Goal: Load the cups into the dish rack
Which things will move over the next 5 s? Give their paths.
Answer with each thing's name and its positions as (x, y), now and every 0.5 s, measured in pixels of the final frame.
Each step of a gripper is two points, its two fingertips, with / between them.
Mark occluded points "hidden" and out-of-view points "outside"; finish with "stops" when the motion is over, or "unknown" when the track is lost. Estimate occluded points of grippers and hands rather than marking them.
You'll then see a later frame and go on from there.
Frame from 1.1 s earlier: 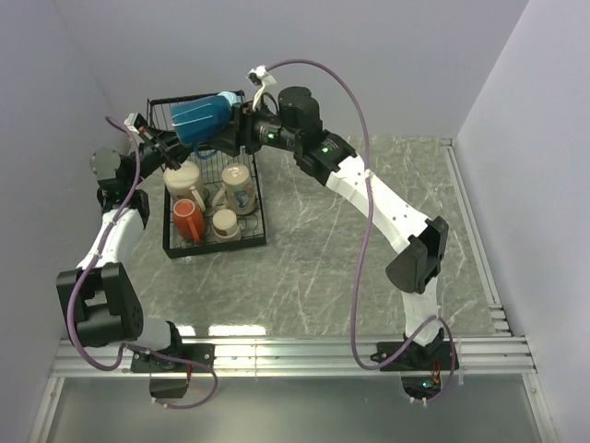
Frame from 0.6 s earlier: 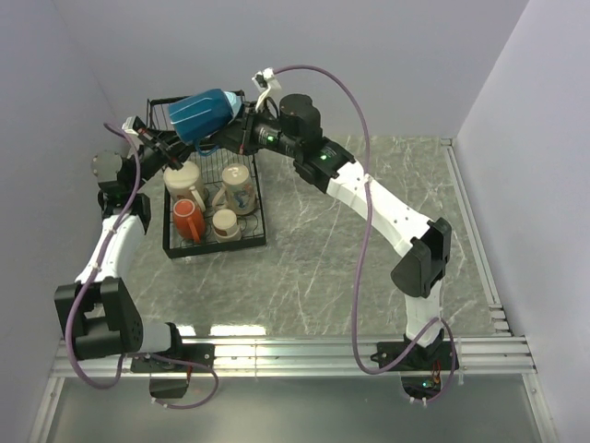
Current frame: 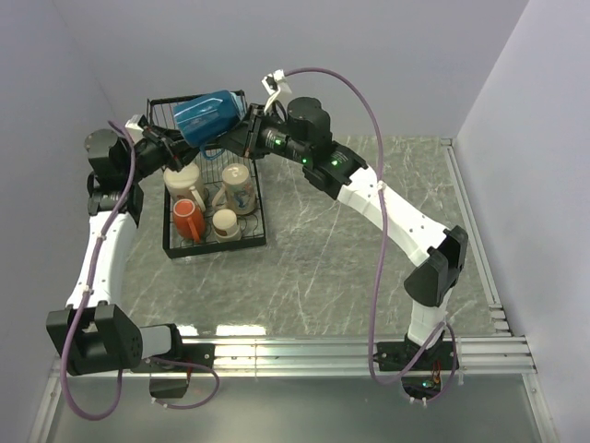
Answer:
dark blue mug: (208, 119) (208, 128) (206, 116) (201, 109) (181, 98) (195, 102) (187, 115) (188, 117) (187, 117) (205, 132) (253, 170)
robot's left gripper: (211, 137)/(210, 134) (216, 150)/(215, 143) (208, 140)/(209, 132) (193, 134)/(197, 120) (155, 139)/(162, 123) (151, 164)/(159, 149) (180, 165)/(190, 152) (190, 143)/(200, 133) (184, 150)/(193, 140) (166, 143)/(175, 132) (168, 174)/(176, 164)
robot's right gripper: (216, 141)/(218, 141) (219, 147)/(222, 147) (215, 134)/(218, 134) (216, 124)/(219, 124) (199, 109)/(201, 109) (214, 113)/(215, 113) (209, 124)/(210, 123) (211, 126)/(213, 125) (209, 130)/(210, 129) (226, 135)/(227, 135) (284, 174)/(285, 174)

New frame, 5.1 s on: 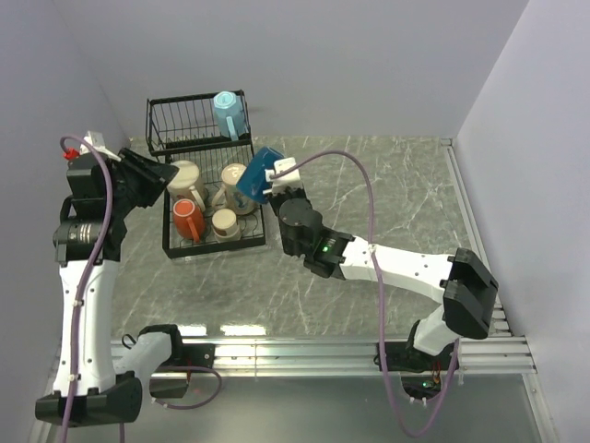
dark blue mug: (260, 175) (255, 201) (247, 205) (237, 206) (237, 203) (237, 208) (235, 216) (233, 222) stops
small cream cup with brown band: (226, 225) (226, 225) (221, 223) (208, 218) (206, 215) stops
robot's left gripper: (169, 177)/(176, 167) (174, 204)/(181, 194) (177, 211)/(184, 201) (176, 215)/(184, 205) (179, 225)/(187, 216) (181, 232)/(188, 224) (181, 232)/(188, 224) (169, 229)/(177, 220) (161, 220)/(176, 205) (154, 199)/(171, 182) (144, 198)/(167, 176)
robot's right gripper: (285, 178)/(286, 178) (277, 201)/(278, 201) (269, 206)/(270, 206) (250, 210)/(250, 209) (252, 207)/(253, 207) (249, 224)/(258, 218) (245, 236)/(265, 224) (259, 239)/(289, 223) (332, 265)/(360, 248) (384, 261)/(405, 254) (392, 260)/(412, 254)

